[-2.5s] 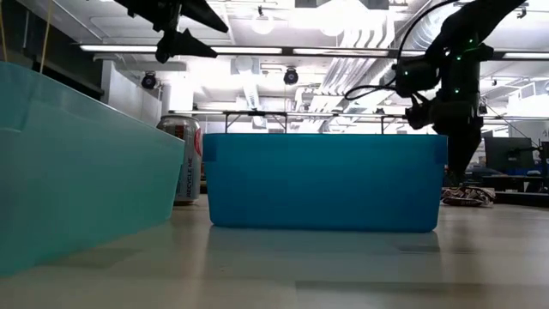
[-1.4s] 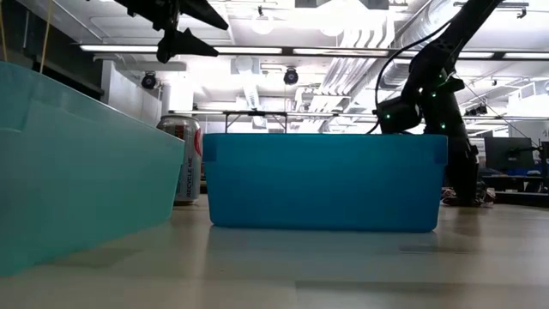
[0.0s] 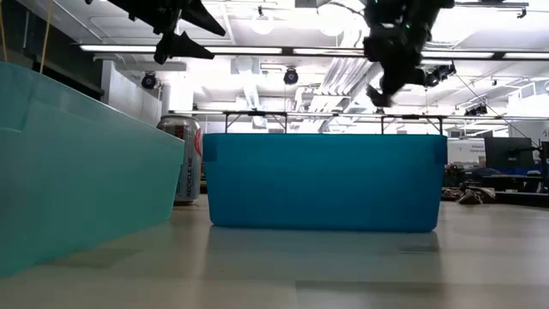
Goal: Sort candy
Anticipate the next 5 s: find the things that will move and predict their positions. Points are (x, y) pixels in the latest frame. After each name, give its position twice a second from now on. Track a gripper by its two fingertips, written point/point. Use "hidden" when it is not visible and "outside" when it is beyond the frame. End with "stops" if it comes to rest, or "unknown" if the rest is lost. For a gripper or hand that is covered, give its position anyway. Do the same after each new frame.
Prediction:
dark candy packet: (377, 97) (329, 60) hidden hidden hidden hidden hidden hidden hidden hidden hidden
robot's left gripper: (214, 57)/(224, 36) (214, 57)/(224, 36) (214, 57)/(224, 36) (214, 57)/(224, 36) (214, 57)/(224, 37) (215, 56)/(226, 35) (166, 112)/(187, 110) (149, 138)/(171, 141) (140, 167)/(165, 164) (136, 189)/(159, 187) (153, 180)/(154, 180)
robot's right gripper: (382, 100)/(382, 100) (337, 72)/(337, 72) (342, 176)/(342, 176) (341, 204)/(340, 205) (349, 151)/(338, 163) (349, 89)/(353, 100) (348, 84)/(358, 97) (351, 87)/(362, 101) (348, 87)/(359, 100) (344, 85)/(356, 98) (343, 85)/(355, 98)

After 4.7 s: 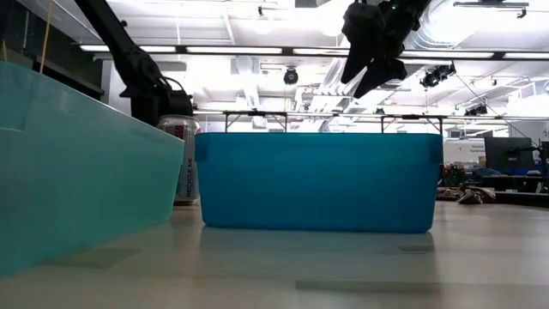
robot's left gripper: (141, 188)/(157, 187) (162, 156)/(163, 156) (194, 51)/(194, 50) outside outside outside outside outside outside (178, 48)/(183, 34) (225, 54)/(228, 33)
robot's right gripper: (344, 85)/(356, 98) (334, 79)/(346, 92) (320, 66)/(331, 81) (320, 66)/(331, 82) (321, 68)/(332, 83) (322, 69)/(333, 84) (327, 73)/(337, 87) (329, 75)/(338, 88) (329, 74)/(338, 88) (328, 78)/(340, 92) (311, 50)/(321, 72)

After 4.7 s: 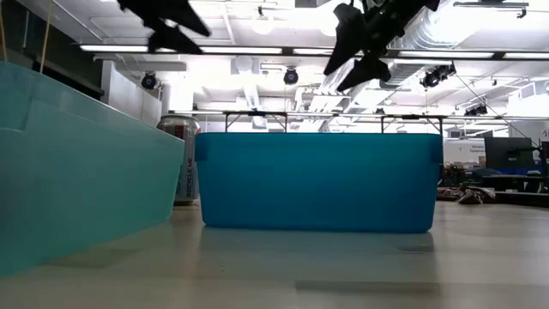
brown candy packet: (474, 197) (474, 197) (474, 197) (474, 197) (474, 197) (474, 197) (475, 197) (433, 135) (365, 75) (322, 98) (311, 126)
robot's left gripper: (203, 53)/(210, 37) (224, 52)/(227, 32) (223, 47)/(225, 28) (223, 49)/(225, 29) (221, 54)/(226, 37) (221, 54)/(226, 37) (221, 54)/(226, 37) (213, 30)/(216, 12) (206, 29)/(208, 9) (205, 32)/(207, 12) (203, 38)/(208, 17)
robot's right gripper: (325, 75)/(338, 90) (314, 62)/(328, 81) (375, 95)/(396, 100) (394, 153)/(415, 152) (419, 168)/(445, 169) (448, 187)/(481, 187) (463, 203)/(487, 203) (438, 154)/(439, 155) (356, 59)/(357, 60) (319, 100)/(320, 101) (325, 133)/(326, 138)

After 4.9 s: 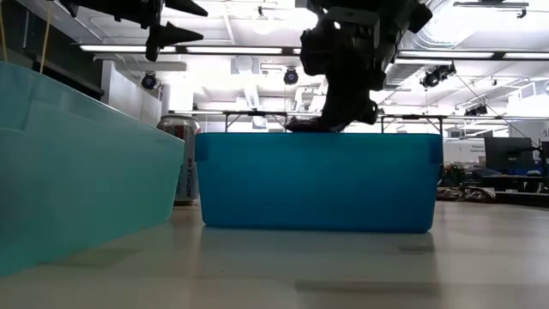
robot's left gripper: (204, 37)/(208, 17) (203, 39)/(208, 19) (203, 41)/(208, 22) (206, 50)/(212, 31) (172, 82)/(186, 79) (105, 158)/(126, 160) (104, 179)/(125, 179) (112, 192)/(125, 192) (149, 133)/(151, 132) (180, 40)/(181, 39) outside
robot's right gripper: (323, 134)/(324, 137) (324, 116)/(327, 133) (327, 75)/(329, 85) (352, 55)/(360, 71) (355, 61)/(363, 77) (355, 62)/(364, 78) (355, 63)/(364, 78) (354, 63)/(364, 79) (354, 64)/(364, 78) (350, 61)/(360, 75) (349, 60)/(360, 75)

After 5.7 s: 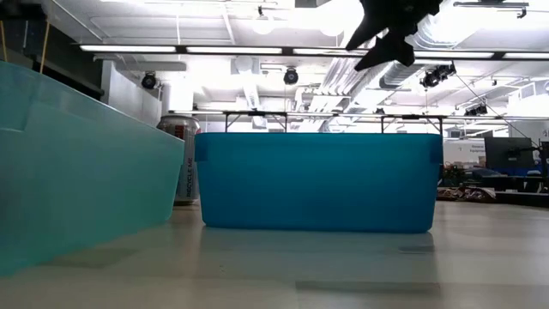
robot's right gripper: (347, 52)/(356, 70) (330, 4)/(340, 34) (333, 4)/(343, 34) (339, 14)/(349, 42) (339, 14)/(349, 42) (339, 14)/(349, 42) (340, 14)/(349, 42) (338, 15)/(348, 42) (334, 10)/(344, 38) outside/(337, 28) (359, 75)/(379, 87)

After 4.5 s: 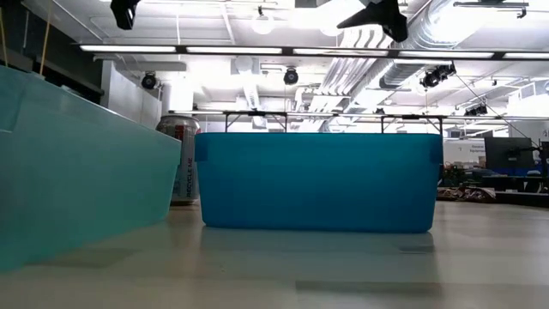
small dark wrapped candy: hidden hidden hidden hidden hidden hidden hidden (391, 116) (360, 78) (341, 57) (340, 1)
robot's right gripper: outside/(337, 28) (359, 75)/(379, 87) (403, 141)/(425, 147) (411, 168)/(435, 175) (403, 197)/(427, 202) (424, 203)/(428, 203) (417, 157)/(417, 157) (390, 115)/(390, 115) (361, 80)/(361, 80) (342, 58)/(342, 58) (334, 1)/(334, 1)

